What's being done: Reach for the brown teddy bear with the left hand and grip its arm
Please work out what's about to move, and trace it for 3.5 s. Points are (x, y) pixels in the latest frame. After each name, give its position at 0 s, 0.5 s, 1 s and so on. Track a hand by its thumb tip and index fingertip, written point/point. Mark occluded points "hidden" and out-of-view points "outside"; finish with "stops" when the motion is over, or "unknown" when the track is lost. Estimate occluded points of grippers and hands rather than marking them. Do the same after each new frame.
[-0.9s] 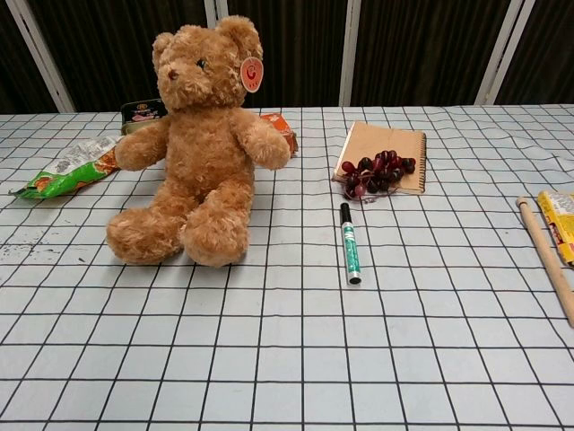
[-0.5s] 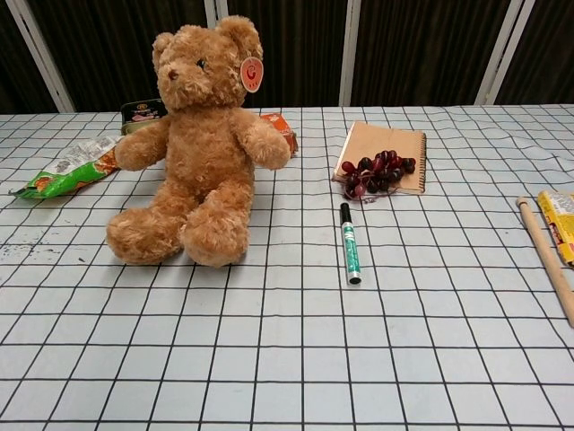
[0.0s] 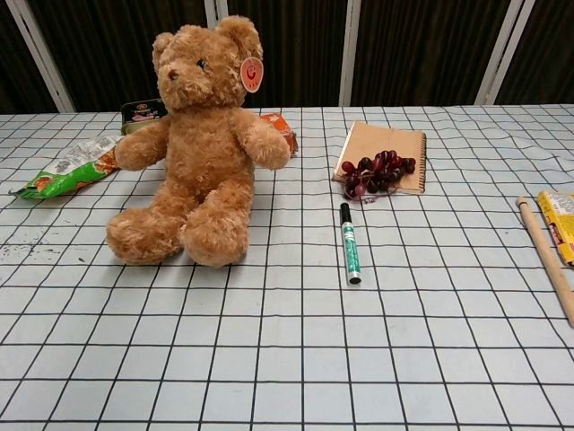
green snack bag: (74, 168) (74, 168) (75, 168) (82, 170) stops
robot hand with orange fingertips: outside outside (70, 143)/(69, 123) (122, 149)/(119, 131) (147, 151)/(137, 130) (152, 139)/(145, 122) (150, 139)/(143, 122) (155, 139)/(152, 119)

